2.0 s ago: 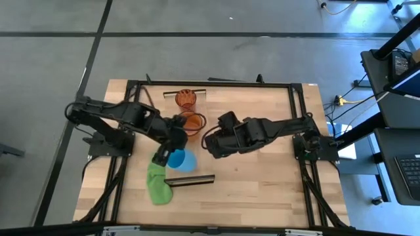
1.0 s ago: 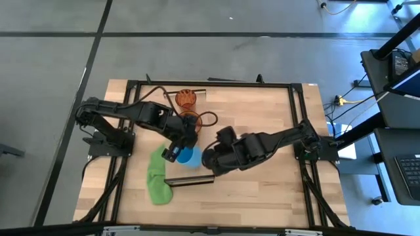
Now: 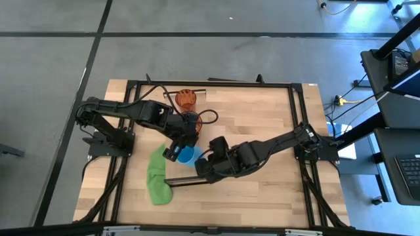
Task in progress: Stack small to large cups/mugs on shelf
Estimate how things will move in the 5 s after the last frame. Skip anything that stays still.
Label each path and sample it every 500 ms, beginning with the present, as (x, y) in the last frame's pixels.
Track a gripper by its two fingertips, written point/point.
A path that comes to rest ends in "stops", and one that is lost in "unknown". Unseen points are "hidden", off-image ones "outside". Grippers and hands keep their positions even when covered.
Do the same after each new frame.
blue mug: (188, 156) (188, 156) (189, 157) (189, 158) (189, 157) (189, 158) (189, 158) (189, 158) (190, 157) (195, 156) (197, 155)
robot's left gripper: (193, 144)/(193, 144) (193, 145)/(193, 146) (193, 145)/(192, 147) (194, 145)/(193, 147) (193, 140)/(192, 142) (168, 154)/(168, 155) (173, 177)/(173, 177) (178, 170)/(178, 170) (177, 165)/(177, 165) (177, 166)/(177, 166) (176, 160)/(176, 160)
robot's right gripper: (209, 159)/(209, 159) (205, 159)/(205, 159) (204, 158)/(204, 158) (204, 162)/(204, 162) (204, 161)/(204, 161) (207, 152)/(207, 152) (205, 144)/(205, 144) (208, 141)/(208, 140) (209, 140)/(209, 139) (210, 139)/(210, 139) (214, 156)/(214, 156)

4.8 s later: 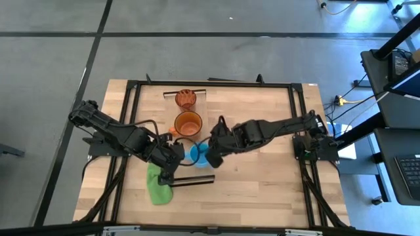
blue mug: (199, 155) (195, 156) (192, 157) (191, 157) stops
robot's left gripper: (177, 163)/(177, 163) (176, 159)/(176, 159) (176, 160)/(176, 160) (171, 153)/(171, 153) (177, 147)/(177, 147) (179, 151)/(179, 151) (177, 151)/(177, 151) (176, 150)/(176, 150) (172, 129)/(172, 129) (162, 128)/(162, 130) (131, 113)/(131, 114)
robot's right gripper: (217, 147)/(217, 146) (208, 158)/(208, 158) (205, 152)/(205, 152) (202, 147)/(202, 147) (206, 152)/(206, 152) (205, 156)/(205, 156) (204, 155)/(204, 155) (202, 156)/(203, 156) (209, 121)/(209, 120) (212, 139)/(212, 138) (219, 119)/(219, 118)

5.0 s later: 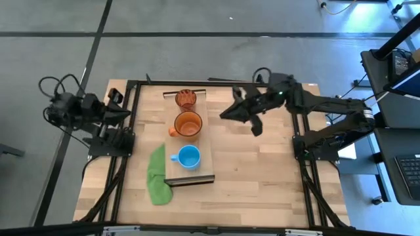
robot's left gripper: (131, 113)/(131, 114) (143, 121)/(143, 122) (152, 122)/(152, 122) (151, 131)/(151, 131) (159, 129)/(158, 130) (164, 130)/(163, 131) stops
robot's right gripper: (219, 119)/(219, 118) (243, 108)/(243, 107) (247, 110)/(247, 109) (247, 109)/(247, 109) (248, 110)/(248, 110) (248, 111)/(248, 110) (248, 111)/(248, 110) (259, 123)/(258, 122) (267, 125)/(266, 124) (266, 124)/(266, 123) (269, 120)/(269, 119)

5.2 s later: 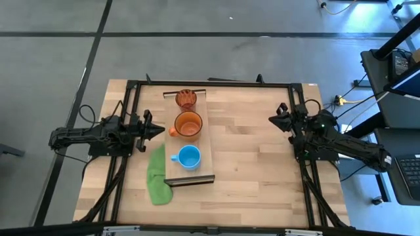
robot's right gripper: (270, 119)/(269, 118) (268, 119)/(268, 118) (276, 116)/(276, 116) (274, 127)/(273, 126) (273, 130)/(272, 129) (267, 136)/(266, 135) (266, 136)/(265, 135) (264, 140)/(263, 139) stops

